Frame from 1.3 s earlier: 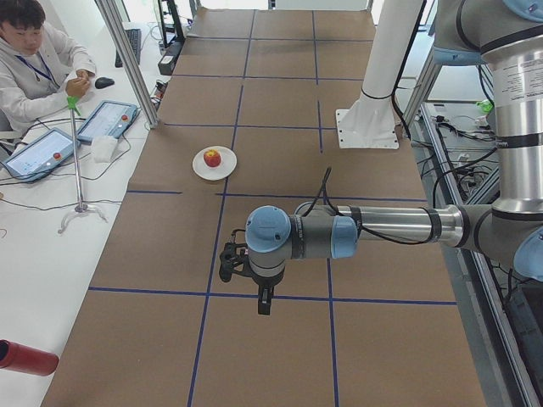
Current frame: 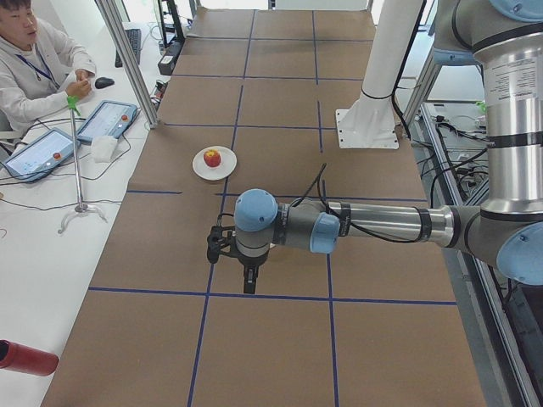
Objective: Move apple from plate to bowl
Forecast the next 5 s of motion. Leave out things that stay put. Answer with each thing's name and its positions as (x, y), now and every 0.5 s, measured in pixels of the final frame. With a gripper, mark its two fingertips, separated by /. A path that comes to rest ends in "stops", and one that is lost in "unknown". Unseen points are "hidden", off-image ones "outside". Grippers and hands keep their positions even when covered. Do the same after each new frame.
red and yellow apple: (212, 158) (212, 158) (212, 158) (212, 158) (212, 158) (212, 158) (206, 156) (224, 180) (248, 210) (264, 229) (265, 228)
black robot gripper: (249, 293)/(252, 277) (235, 218)/(236, 205) (221, 169)/(222, 159) (211, 166)/(213, 155) (212, 167)/(213, 156) (213, 167)/(214, 157) (207, 164)/(209, 155) (226, 190)/(228, 179) (251, 223)/(252, 211) (267, 243)/(268, 230) (268, 242)/(269, 229)

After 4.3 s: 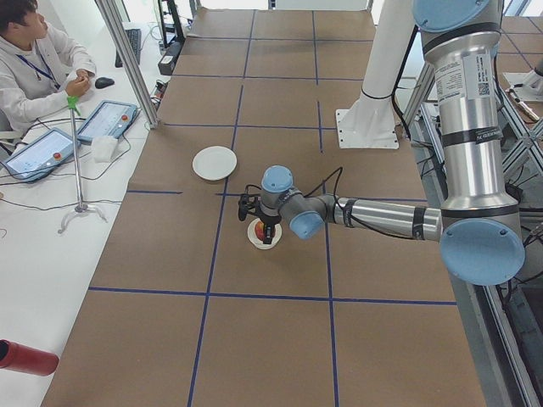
black robot gripper: (267, 243)/(268, 231) (268, 242)/(269, 229) (268, 241)/(269, 228) (268, 241)/(269, 227) (268, 261)/(269, 246) (268, 285)/(270, 270) (267, 308)/(270, 292) (268, 300)/(271, 284) (270, 291)/(272, 275) (271, 284)/(273, 268) (271, 285)/(274, 269)

